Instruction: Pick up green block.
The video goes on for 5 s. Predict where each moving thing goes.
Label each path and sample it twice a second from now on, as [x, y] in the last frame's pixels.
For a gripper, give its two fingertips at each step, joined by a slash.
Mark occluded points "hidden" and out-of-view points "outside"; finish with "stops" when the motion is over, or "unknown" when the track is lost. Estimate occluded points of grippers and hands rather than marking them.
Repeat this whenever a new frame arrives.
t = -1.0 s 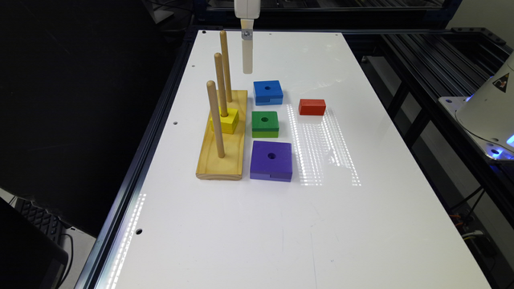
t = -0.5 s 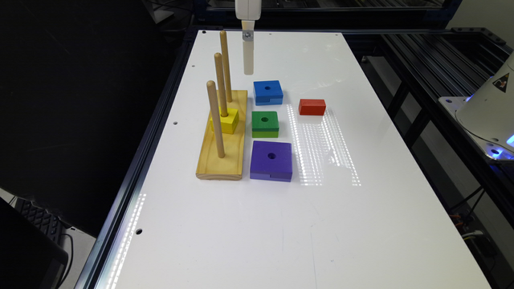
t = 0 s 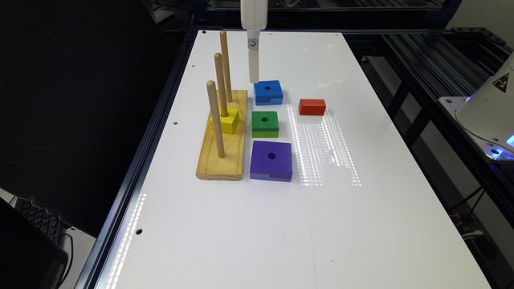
robot gripper: [254, 82]/[253, 58] [269, 79]/[266, 56] [275, 90]/[271, 65] [276, 98]/[272, 73] [271, 110]/[269, 84] [270, 121]/[267, 92] [269, 129]/[267, 100] [269, 132]/[267, 103] [266, 140]/[265, 111] [261, 142]/[260, 113] [260, 143]/[259, 118]

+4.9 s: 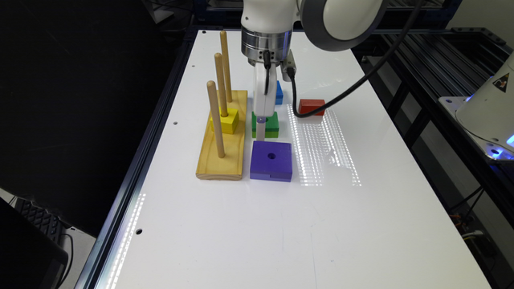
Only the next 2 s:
green block: [265, 124] [265, 124] [265, 115] [265, 107] [265, 101]
robot gripper: [260, 144]/[259, 117] [259, 140]/[259, 120] [259, 131]/[259, 111] [259, 123]/[259, 103] [259, 118]/[259, 98]

